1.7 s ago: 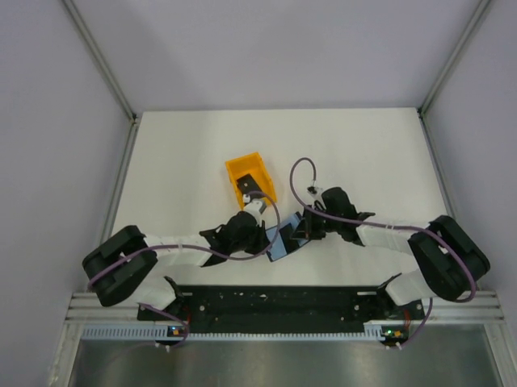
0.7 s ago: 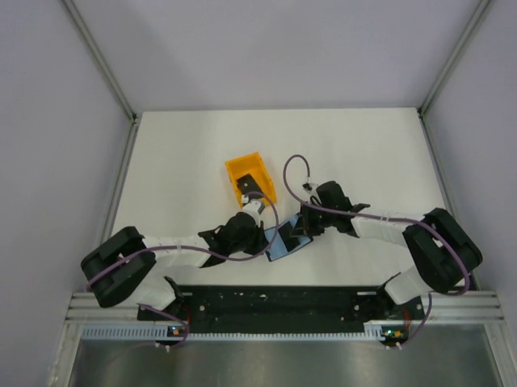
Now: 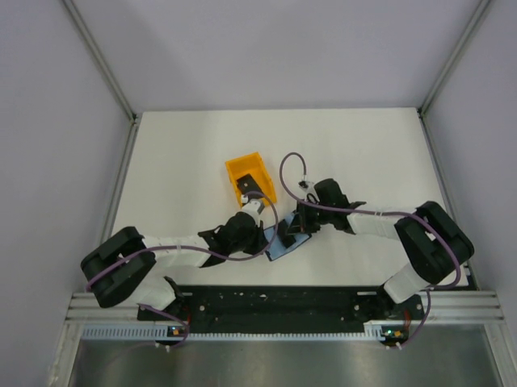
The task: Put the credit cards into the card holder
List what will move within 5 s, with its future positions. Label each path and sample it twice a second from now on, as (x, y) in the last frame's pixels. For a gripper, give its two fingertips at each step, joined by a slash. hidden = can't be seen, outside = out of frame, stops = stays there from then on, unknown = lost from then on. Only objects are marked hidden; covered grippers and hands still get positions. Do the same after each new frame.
black credit card: (286, 233) (286, 235) (285, 238) (283, 242) (283, 243) (284, 243) (283, 243) (277, 244) stops
robot's left gripper: (268, 245)/(268, 245) (268, 245)/(268, 245) (268, 244)/(268, 244) (268, 244)/(268, 244) (268, 245)/(268, 245) (268, 245)/(268, 245) (268, 245)/(268, 245) (268, 245)/(268, 245) (262, 235)/(262, 235) (239, 215)/(244, 216) (228, 215)/(238, 217)
robot's right gripper: (286, 233)/(286, 233) (286, 237)/(286, 237) (286, 240)/(286, 240) (283, 243)/(283, 243) (285, 238)/(296, 238) (298, 238)/(298, 238) (291, 239)/(291, 239) (285, 242)/(285, 242) (283, 219)/(293, 219) (258, 205)/(272, 212) (252, 193)/(264, 206)

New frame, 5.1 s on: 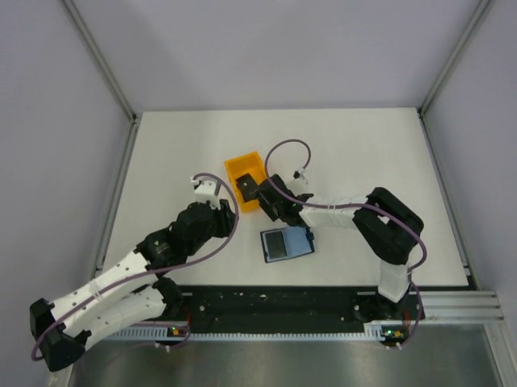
yellow plastic bin: (249, 181) (246, 180) (247, 186) (259, 203) (266, 214) (269, 215) (262, 215) (260, 224) (254, 218) (246, 218) (244, 220)
black credit card with chip: (248, 188) (245, 186) (249, 193) (262, 209) (267, 220) (267, 222) (264, 223) (263, 229) (258, 219) (247, 220) (243, 223)
black credit card: hidden hidden hidden hidden hidden hidden (261, 223) (261, 229) (256, 220) (245, 220) (241, 223)
robot's left gripper: (226, 215)/(237, 216) (222, 215)/(233, 216) (219, 210)/(232, 212) (214, 201)/(231, 202) (221, 217)/(242, 219) (237, 218)/(248, 219) (239, 220)/(241, 220) (238, 228)/(240, 228) (233, 225)/(235, 225) (223, 222)/(226, 222) (218, 224)/(220, 224)
robot's right gripper: (252, 193)/(263, 206) (254, 196)/(260, 204) (261, 197)/(266, 201) (278, 205)/(284, 206) (285, 213)/(291, 213) (287, 213)/(294, 213) (284, 214)/(290, 213) (280, 218)/(289, 214) (291, 205)/(306, 198) (284, 214)/(297, 204) (251, 227)/(262, 215)

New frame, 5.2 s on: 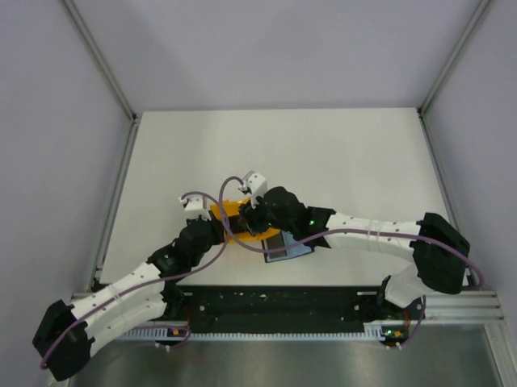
robot's right gripper: (239, 221)/(249, 211) (240, 217)/(252, 208) (239, 218)/(253, 208) (234, 224)/(246, 214) (241, 231)/(244, 228) (235, 231)/(235, 231) (245, 226)/(253, 219) (240, 223)/(254, 215) (235, 224)/(248, 215) (242, 231)/(243, 230) (238, 223)/(243, 220)

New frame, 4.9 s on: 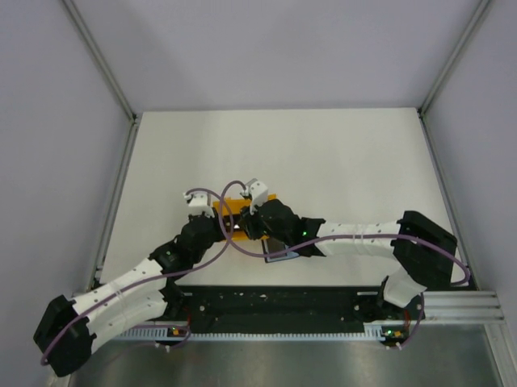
yellow plastic bin: (246, 218) (246, 217) (245, 218) (241, 224) (245, 221) (244, 219) (236, 200) (228, 183) stops
black credit card with chip: (240, 223) (241, 222) (240, 224) (239, 229) (243, 226) (243, 224) (263, 210) (281, 195) (275, 198) stops
black credit card: (238, 223) (239, 222) (238, 224) (237, 229) (240, 226) (239, 224) (233, 207) (225, 191) stops
robot's left gripper: (221, 220)/(224, 219) (222, 219)/(225, 219) (221, 222)/(224, 222) (217, 226)/(220, 226) (220, 223)/(223, 223) (220, 222)/(223, 222) (217, 211)/(220, 211) (200, 190)/(202, 189) (196, 191)/(208, 185) (196, 182)/(211, 175) (218, 205)/(231, 202)
robot's right gripper: (238, 223)/(242, 220) (242, 223)/(254, 216) (236, 225)/(248, 218) (238, 228)/(243, 225) (228, 233)/(232, 231) (236, 231)/(236, 231) (260, 206)/(260, 206) (286, 203)/(286, 203) (270, 198)/(275, 196) (272, 194)/(284, 190) (284, 191)/(288, 190)

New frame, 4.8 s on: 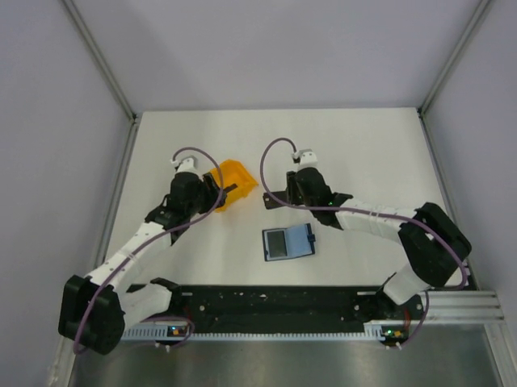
black credit card with chip: (277, 199) (277, 199) (277, 199) (277, 199) (277, 199) (272, 203) (262, 209) (248, 218) (244, 220) stops
robot's left gripper: (211, 199)/(225, 195) (221, 209)/(233, 206) (218, 209)/(231, 205) (214, 210)/(227, 207) (231, 212)/(237, 211) (238, 208)/(238, 208) (223, 202)/(223, 202) (224, 212)/(224, 212) (237, 213)/(243, 212) (241, 207)/(246, 206) (239, 220)/(244, 219)
robot's right gripper: (287, 190)/(294, 189) (275, 190)/(278, 189) (266, 201)/(269, 200) (252, 227)/(258, 224) (298, 186)/(298, 186) (294, 189)/(294, 189) (280, 196)/(280, 196) (260, 220)/(260, 220) (276, 214)/(276, 214) (286, 216)/(286, 216) (287, 216)/(287, 216)

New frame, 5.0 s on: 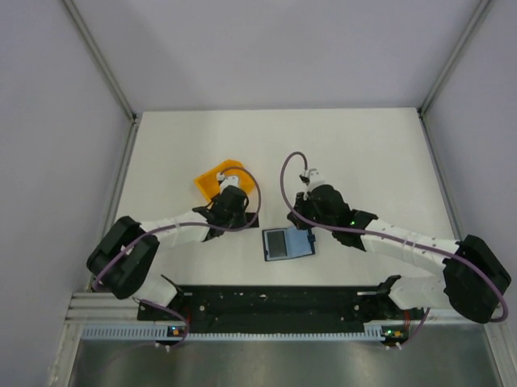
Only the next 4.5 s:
robot's left gripper: (239, 220)/(244, 219) (240, 235)/(245, 234) (227, 223)/(238, 221) (210, 218)/(222, 215) (212, 221)/(224, 218) stops
robot's right gripper: (288, 216)/(288, 216) (291, 220)/(292, 220) (279, 222)/(289, 220) (251, 215)/(269, 209) (253, 219)/(270, 210) (248, 218)/(264, 207) (244, 218)/(256, 209) (247, 213)/(253, 209) (249, 211)/(251, 210) (257, 215)/(269, 209)

